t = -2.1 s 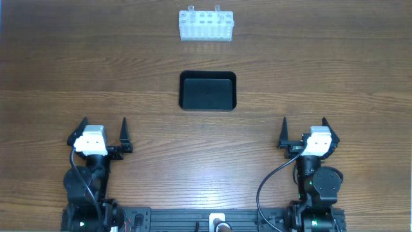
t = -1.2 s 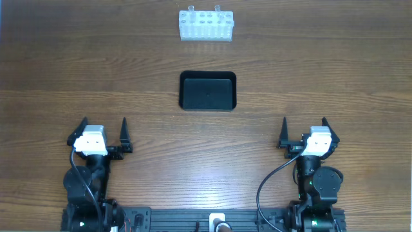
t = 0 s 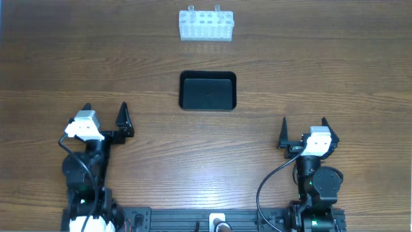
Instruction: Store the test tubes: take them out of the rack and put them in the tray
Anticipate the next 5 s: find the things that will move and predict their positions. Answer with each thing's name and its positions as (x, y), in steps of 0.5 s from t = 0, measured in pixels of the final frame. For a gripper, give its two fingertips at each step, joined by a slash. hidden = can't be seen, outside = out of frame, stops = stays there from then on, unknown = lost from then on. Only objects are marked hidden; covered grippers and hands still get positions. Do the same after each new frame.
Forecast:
robot's left gripper: (91, 103)/(124, 103) (118, 81)/(149, 85) (153, 37)/(185, 43) (173, 12)/(203, 17) (185, 13)/(215, 17) (178, 15)/(208, 18) (176, 10)/(206, 11) (178, 14)/(204, 15) (182, 14)/(200, 15) (184, 13)/(198, 14) (186, 13)/(196, 14)

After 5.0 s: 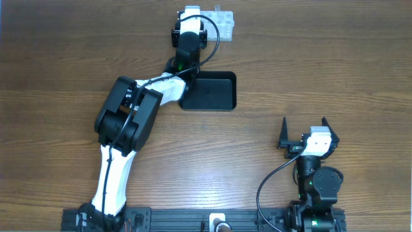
robot's left gripper: (186, 13)/(196, 14) (189, 13)/(192, 13) (186, 12)/(196, 12) (181, 12)/(198, 12) (179, 10)/(197, 11) (186, 9)/(204, 11) (187, 8)/(197, 9) (189, 8)/(195, 9) (190, 7)/(194, 7) outside outside

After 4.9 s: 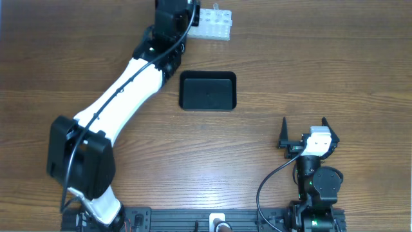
robot's left gripper: outside (194, 31)/(198, 32) (194, 54)/(197, 55) (192, 73)/(196, 73) (182, 73)/(196, 73) (173, 7)/(198, 3) outside outside outside outside outside

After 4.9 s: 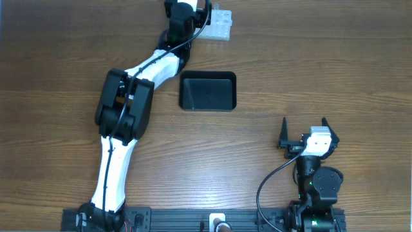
clear test tube: hidden hidden hidden hidden hidden hidden hidden hidden (193, 59) (198, 74) (199, 85)
robot's left gripper: outside outside outside/(202, 0) outside/(199, 0) outside/(197, 0) outside outside outside (191, 19)/(194, 19) (195, 51)/(199, 51) (201, 71)/(204, 71)

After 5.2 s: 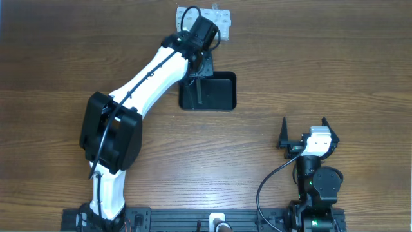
clear test tube: (199, 89) (196, 93) (200, 93) (204, 93) (205, 93) stops
robot's left gripper: (198, 71)/(201, 70) (196, 76)/(199, 76) (187, 76)/(206, 75) outside (62, 12)/(104, 7) (74, 85)/(117, 91) (93, 106)/(130, 113) (107, 108)/(142, 118) (97, 115)/(130, 118) stops

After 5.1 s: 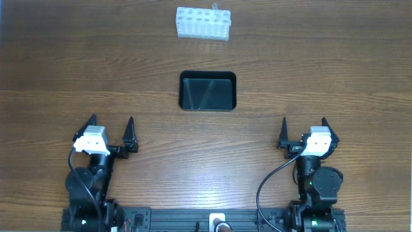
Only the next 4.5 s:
robot's right gripper: (290, 115)/(327, 115) (290, 100)/(330, 96) (263, 9)/outside outside (205, 7)/(239, 5) outside/(236, 1) (202, 2)/(232, 4) outside/(230, 3) (202, 2)/(229, 5) (207, 3)/(229, 5)

